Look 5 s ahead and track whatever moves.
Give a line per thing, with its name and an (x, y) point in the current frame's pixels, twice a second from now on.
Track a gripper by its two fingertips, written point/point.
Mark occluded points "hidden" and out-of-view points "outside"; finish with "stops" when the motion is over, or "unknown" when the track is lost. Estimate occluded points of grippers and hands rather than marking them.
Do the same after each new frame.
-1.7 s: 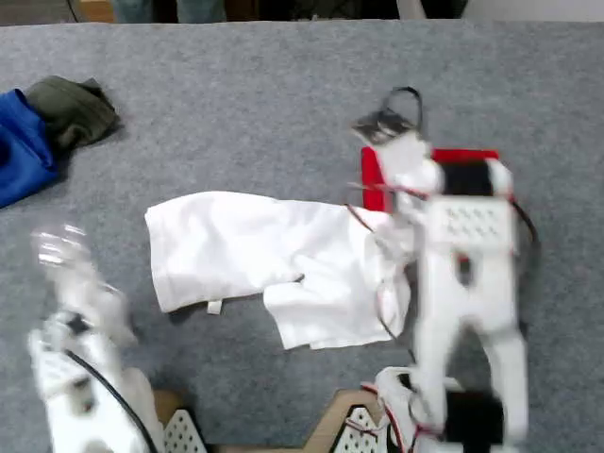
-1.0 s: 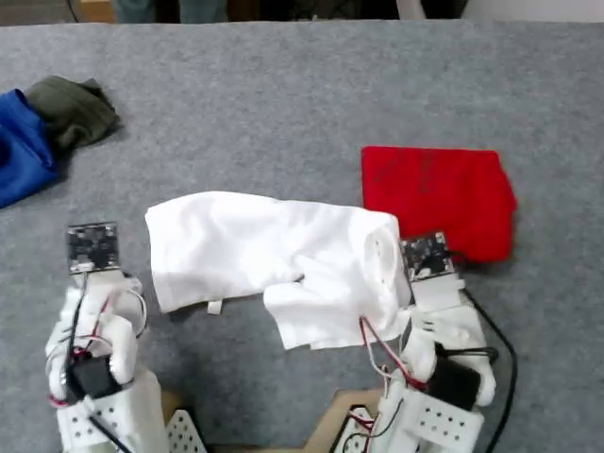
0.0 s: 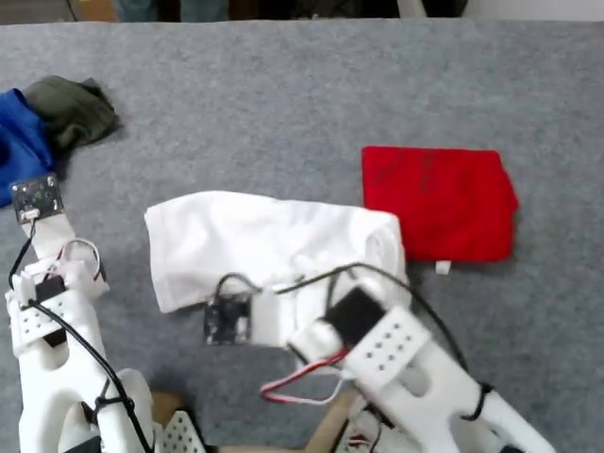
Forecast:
white printed T-shirt: (281, 264) (281, 264) (281, 264) (281, 264) (282, 260) (287, 252) (292, 242) (295, 235) stops
left gripper: (64, 253)/(73, 251) (63, 256)/(71, 254) (62, 257)/(71, 255) (63, 256)/(71, 254) (64, 246)/(80, 243) (92, 226)/(115, 223) (139, 202)/(164, 200) (157, 196)/(185, 196) (131, 218)/(163, 222) (126, 228)/(157, 234) (133, 230)/(160, 237)
right gripper: (283, 326)/(287, 300) (275, 331)/(279, 303) (276, 330)/(280, 308) (278, 320)/(281, 309) (295, 263)/(300, 256) (324, 211)/(332, 205) (354, 181)/(362, 176) (373, 160)/(381, 156) (375, 152)/(384, 148) stops

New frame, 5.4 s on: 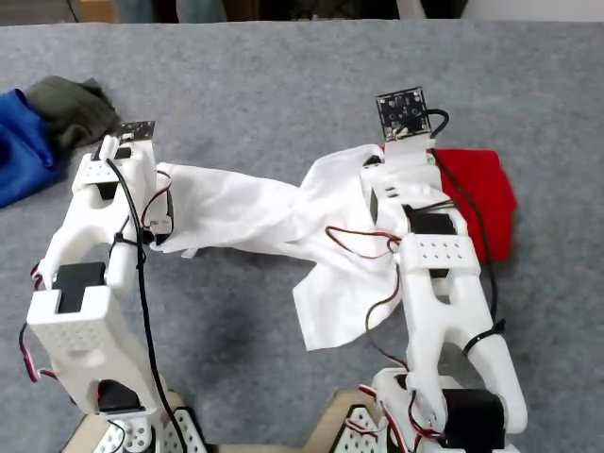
white printed T-shirt: (294, 234) (293, 236) (293, 238) (292, 240) (291, 242) (293, 242) (278, 219) (251, 168) (248, 223) (212, 216) (184, 162)
left gripper: (140, 231)/(163, 239) (137, 244)/(168, 253) (143, 256)/(173, 266) (149, 268)/(179, 278) (156, 279)/(184, 291) (170, 286)/(180, 291) (106, 196)/(115, 195) (0, 128)/(9, 125) (6, 180)/(12, 175) (18, 171)/(29, 166) (33, 123)/(42, 121)
right gripper: (374, 157)/(382, 154) (374, 157)/(382, 154) (374, 157)/(382, 154) (374, 157)/(382, 154) (374, 157)/(382, 154) (374, 157)/(382, 154) (393, 114)/(406, 111) (464, 55)/(484, 46) (432, 57)/(452, 49) (328, 29)/(343, 22) (268, 26)/(277, 21)

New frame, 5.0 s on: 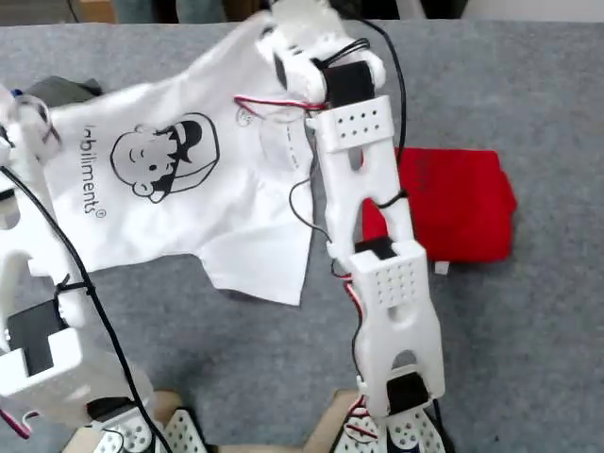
white printed T-shirt: (184, 162) (183, 204) (182, 209) stops
left gripper: (33, 123)/(42, 121) (41, 205)/(60, 210) (34, 238)/(60, 248) (28, 248)/(52, 261) (36, 226)/(59, 233) (47, 196)/(68, 195) (46, 180)/(65, 174) (36, 173)/(55, 166) (32, 194)/(54, 186) (28, 216)/(53, 206) (24, 238)/(53, 226)
right gripper: (268, 26)/(277, 21) (262, 124)/(274, 116) (259, 181)/(274, 166) (261, 246)/(279, 224) (262, 221)/(280, 202) (262, 174)/(281, 159) (261, 150)/(280, 137) (258, 142)/(278, 130) (247, 183)/(263, 172) (236, 225)/(248, 213) (225, 266)/(232, 255)

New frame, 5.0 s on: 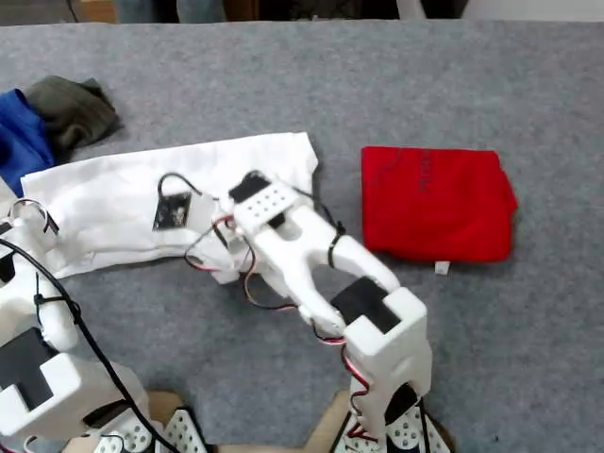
white printed T-shirt: (179, 208) (175, 204) (170, 201) (165, 198) (165, 198) (166, 198) (176, 196) (219, 190) (229, 189) stops
left gripper: (24, 238)/(53, 226) (23, 229)/(53, 220) (22, 221)/(52, 213) (21, 212)/(52, 207) (34, 228)/(59, 218) (42, 202)/(50, 198) (77, 169)/(86, 166) (216, 149)/(226, 149) (277, 156)/(295, 154) (171, 160)/(204, 156) (110, 170)/(138, 161)
right gripper: (225, 266)/(232, 255) (230, 228)/(238, 218) (235, 191)/(243, 182) (240, 153)/(248, 145) (243, 180)/(262, 165) (258, 151)/(279, 136) (330, 86)/(353, 71) (444, 66)/(474, 59) (455, 62)/(485, 55) (329, 114)/(356, 103) (248, 160)/(273, 146)

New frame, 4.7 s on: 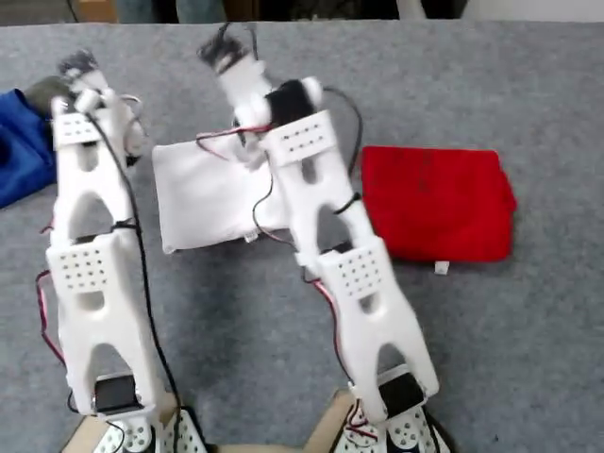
white printed T-shirt: (227, 191) (227, 191) (227, 191) (228, 189) (230, 187) (260, 189) (329, 198) (399, 206) (427, 210) stops
left gripper: (108, 166)/(135, 159) (111, 172)/(140, 163) (87, 149)/(116, 141) (78, 144)/(107, 138) (85, 157)/(114, 152) (83, 155)/(113, 150) (79, 151)/(109, 147) (74, 146)/(106, 143) outside outside outside
right gripper: (245, 148)/(270, 135) (250, 168)/(276, 153) (259, 187)/(289, 168) (266, 199)/(297, 178) (272, 194)/(295, 179) (305, 191)/(318, 183) (372, 196)/(384, 192) (439, 202)/(450, 201) (450, 188)/(468, 189) (424, 162)/(453, 162) (408, 146)/(444, 146)

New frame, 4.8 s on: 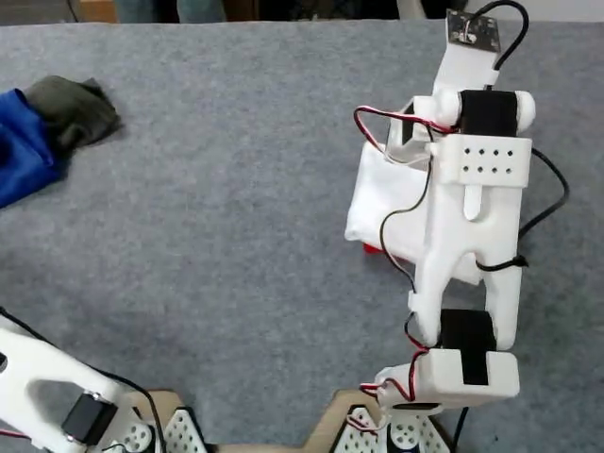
teal T-shirt: hidden hidden hidden (185, 289) (189, 295) (195, 295) (225, 294) (245, 293) (194, 264) (142, 236) (94, 206)
left gripper: outside outside outside (191, 217)/(211, 220) (78, 224)/(129, 221) (57, 279)/(84, 274) (0, 269)/(6, 260) (30, 262)/(54, 263) outside outside outside
right gripper: (408, 146)/(444, 146) (408, 146)/(444, 146) (408, 146)/(444, 146) (385, 153)/(421, 151) (281, 202)/(314, 191) (244, 290)/(262, 281) (318, 266)/(327, 260) (327, 208)/(348, 198) (222, 171)/(239, 163) (117, 135)/(130, 127) (77, 92)/(89, 87)

